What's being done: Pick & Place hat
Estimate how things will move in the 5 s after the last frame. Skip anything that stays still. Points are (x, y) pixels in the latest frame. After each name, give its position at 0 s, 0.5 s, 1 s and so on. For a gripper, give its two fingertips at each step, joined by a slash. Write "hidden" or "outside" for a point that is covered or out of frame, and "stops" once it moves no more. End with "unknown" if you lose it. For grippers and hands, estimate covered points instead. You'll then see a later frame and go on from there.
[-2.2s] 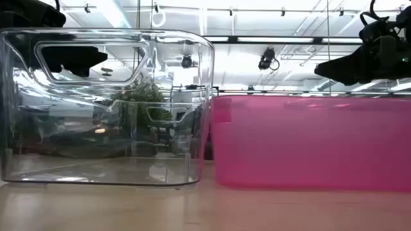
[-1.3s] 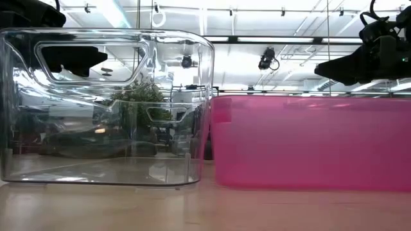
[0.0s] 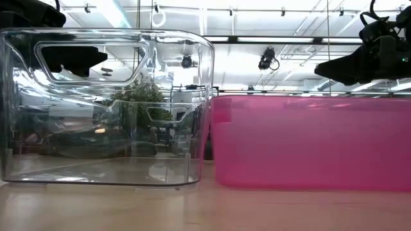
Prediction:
right gripper: (315, 71)/(317, 66) (315, 71)/(317, 66) (315, 71)/(317, 66) (315, 71)/(317, 66) (315, 71)/(317, 66) (315, 71)/(317, 66) (315, 71)/(317, 66) (319, 58)/(323, 51) (324, 41)/(329, 32) (329, 27)/(335, 17) outside

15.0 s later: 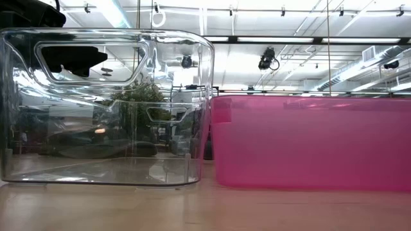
dark red cloth hat: hidden hidden hidden (315, 30) (287, 76) (293, 117) (299, 134) (303, 146) (305, 152) stops
right gripper: outside outside outside outside (274, 77)/(271, 73) (276, 105)/(273, 102) (279, 111)/(275, 109) (281, 114)/(276, 112) (273, 112)/(273, 108) (268, 110)/(271, 106) (268, 113)/(270, 112)

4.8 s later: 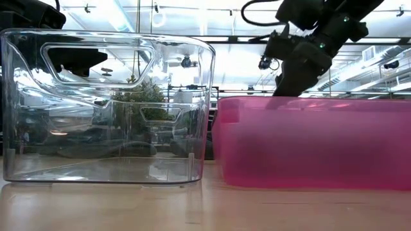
maroon baseball cap: hidden hidden hidden hidden hidden hidden (275, 109) (283, 101) (290, 94) (294, 83) (294, 81)
right gripper: (268, 110)/(270, 108) (268, 119)/(268, 118) (273, 132)/(272, 130) (279, 141)/(276, 139) (279, 137)/(276, 135) (275, 116)/(272, 114) (276, 99)/(274, 97) (283, 87)/(280, 85) (289, 76)/(286, 74) (292, 62)/(288, 60) (293, 60)/(289, 57)

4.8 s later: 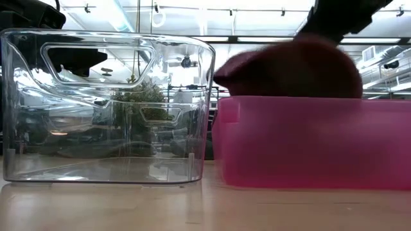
dark red cloth hat: (305, 153) (305, 153) (305, 156) (305, 159) (305, 159) (318, 162) stops
maroon baseball cap: (292, 73) (297, 94) (305, 123) (313, 151) (313, 151) (334, 148) (335, 146) (336, 144) stops
right gripper: (292, 51)/(288, 48) (295, 74)/(291, 71) (291, 102)/(287, 99) (288, 130)/(284, 128) (291, 132)/(283, 127) (299, 123)/(283, 115) (268, 98)/(258, 90) (238, 73)/(232, 65) (220, 67)/(215, 60) (221, 103)/(216, 97) (222, 125)/(217, 119)

